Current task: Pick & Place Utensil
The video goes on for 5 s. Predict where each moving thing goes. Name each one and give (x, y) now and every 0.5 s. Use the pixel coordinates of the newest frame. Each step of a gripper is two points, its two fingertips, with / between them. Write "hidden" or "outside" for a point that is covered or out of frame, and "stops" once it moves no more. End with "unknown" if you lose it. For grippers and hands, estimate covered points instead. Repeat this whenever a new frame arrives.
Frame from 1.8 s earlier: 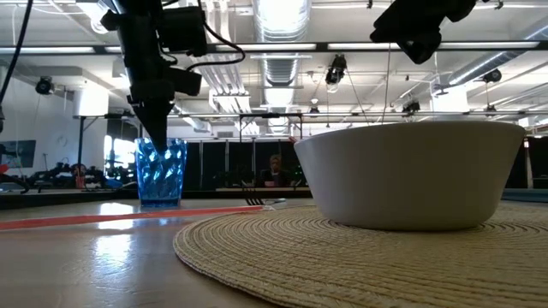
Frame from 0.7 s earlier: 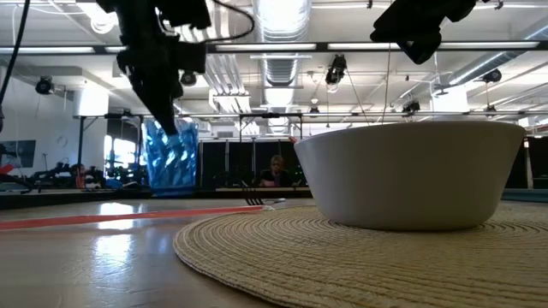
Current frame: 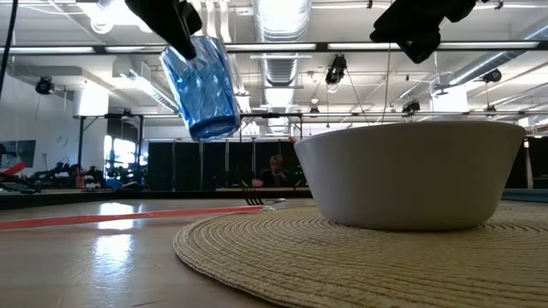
blue translucent cup: (202, 87) (241, 56) (255, 73) (252, 80) (246, 70) (239, 58) (228, 45) (222, 36) (219, 29) (216, 22) (245, 19)
robot's left gripper: (191, 55)/(191, 55) (227, 27)/(227, 26) (238, 56)/(238, 56) (232, 51)/(231, 51) (221, 40)/(221, 40) (206, 26)/(206, 26) (196, 15)/(195, 15) outside outside outside outside
robot's right gripper: (377, 31)/(374, 39) (373, 33)/(371, 40) outside outside outside outside outside outside outside outside outside

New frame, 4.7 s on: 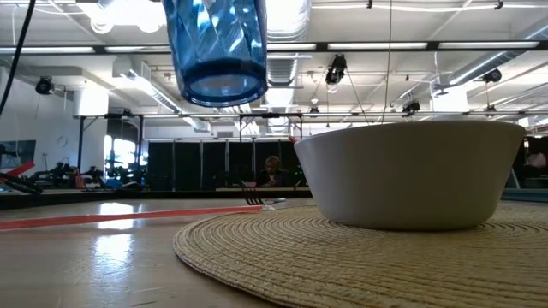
blue translucent cup: (215, 20) (266, 19) (307, 35) (318, 63) (316, 110) (306, 132) (296, 151) (296, 160) (299, 166) stops
robot's left gripper: outside outside (295, 21)/(295, 21) (308, 45)/(308, 45) (312, 91)/(312, 91) (299, 110)/(298, 110) (291, 125)/(291, 125) (292, 145)/(292, 145) (293, 144)/(293, 144) (296, 141)/(294, 141) (293, 125)/(290, 123)
robot's right gripper: outside outside outside outside (371, 17)/(372, 19) (377, 41)/(379, 41) stops

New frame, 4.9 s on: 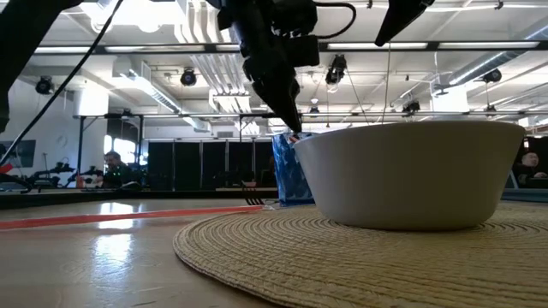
blue translucent cup: (298, 169) (298, 169) (298, 169) (298, 169) (298, 169) (298, 169) (298, 169) (298, 169) (299, 169) (305, 168) (330, 130)
robot's left gripper: (294, 131)/(292, 129) (287, 100)/(284, 95) (266, 58)/(261, 50) (231, 63)/(224, 56) (194, 84)/(186, 78) (187, 100)/(179, 96) (189, 100)/(181, 96) (190, 99)/(182, 96) (190, 99)/(182, 96) (183, 112)/(174, 109) (179, 119)/(170, 117)
robot's right gripper: (378, 46)/(380, 45) (378, 46)/(380, 46) (381, 56)/(384, 56) (358, 52)/(364, 56) (340, 56)/(348, 62) (325, 98)/(334, 102) (314, 121)/(323, 124) (309, 136)/(318, 139) (310, 148)/(318, 150) (314, 150)/(315, 150) (332, 118)/(332, 118)

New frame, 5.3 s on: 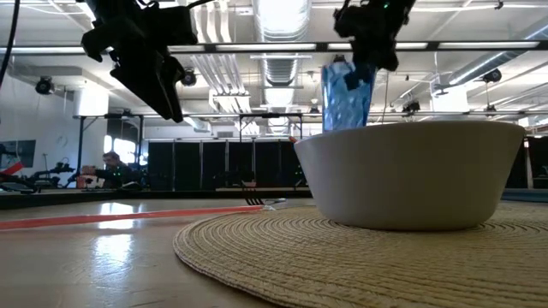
blue translucent cup: (347, 101) (403, 103) (448, 114) (485, 129) (506, 135) (506, 145) (508, 152) (512, 152) stops
robot's right gripper: (350, 89)/(350, 89) (403, 86)/(403, 86) (444, 108)/(444, 108) (473, 119)/(473, 119) (492, 118)/(492, 119) (487, 130)/(487, 130) (482, 119)/(482, 120) (490, 123)/(490, 123) (491, 127)/(491, 127) (491, 123)/(490, 126) (490, 100)/(487, 108)

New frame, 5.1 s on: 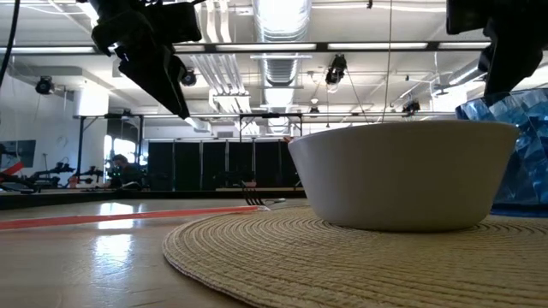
red wrapped straw: (130, 216) (130, 216) (130, 216) (130, 216) (130, 216) (130, 216) (130, 216) (130, 216) (127, 214) (126, 183) (165, 107)
robot's left gripper: (186, 115)/(180, 111) (187, 104)/(180, 100) (180, 82)/(171, 72) (153, 129)/(151, 122) (142, 160)/(144, 157) (140, 186)/(142, 185) (140, 210)/(142, 212) (137, 223)/(139, 228) (136, 226)/(135, 227) (141, 188)/(141, 188) (186, 95)/(186, 95)
robot's right gripper: (490, 96)/(487, 104) (486, 66)/(484, 77) (474, 58)/(473, 67) (470, 60)/(469, 66) (467, 60)/(466, 67) (467, 61)/(466, 66) (464, 61)/(463, 66) (464, 61)/(463, 66) (464, 61)/(463, 66) (464, 61)/(464, 66) (450, 36)/(448, 42)

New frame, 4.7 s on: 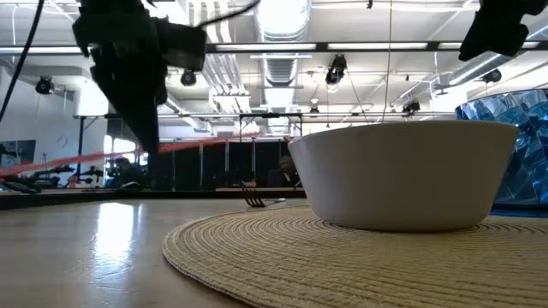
red wrapped straw: (126, 152) (192, 77) (239, 46) (251, 35) (268, 35) (277, 38) (278, 37) (279, 36) (279, 40) (285, 53) (324, 45)
robot's left gripper: (155, 152)/(155, 152) (208, 68)/(208, 68) (253, 32)/(253, 32) (267, 4)/(267, 4) (282, 7)/(282, 7) (289, 1)/(289, 1) (289, 4)/(289, 4) (291, 8)/(291, 8) (291, 10)/(291, 10) (288, 22)/(290, 17) (282, 32)/(288, 21)
robot's right gripper: (462, 53)/(462, 59) (434, 17)/(431, 24) outside outside outside outside outside outside outside outside outside

